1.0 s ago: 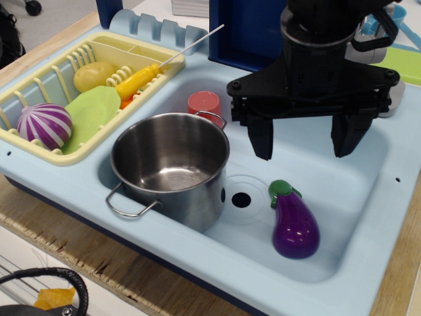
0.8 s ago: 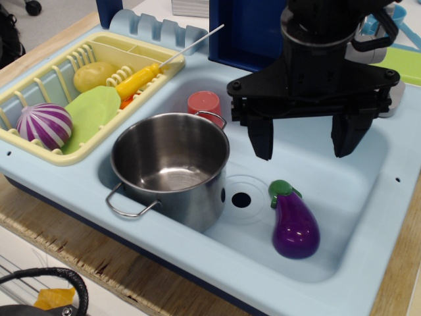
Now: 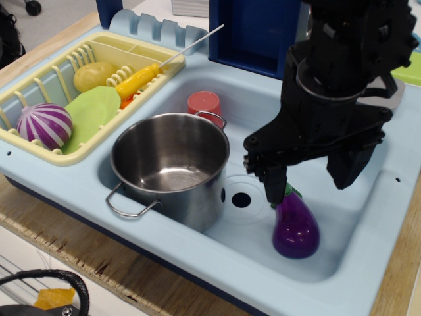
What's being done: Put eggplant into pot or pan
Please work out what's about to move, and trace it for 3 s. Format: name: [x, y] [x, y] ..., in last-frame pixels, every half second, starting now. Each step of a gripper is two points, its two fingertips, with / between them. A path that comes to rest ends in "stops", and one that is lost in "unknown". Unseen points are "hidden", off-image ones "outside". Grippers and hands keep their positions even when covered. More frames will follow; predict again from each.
purple toy eggplant: [294, 222] [295, 222] [295, 222] [290, 224] [285, 225] [274, 157] [258, 107]
black robot gripper: [276, 203]/[341, 188] [274, 219]/[332, 202] [269, 235]/[325, 214] [265, 236]/[315, 218] [261, 236]/[305, 221] [250, 168]/[296, 153] [234, 117]/[282, 103]

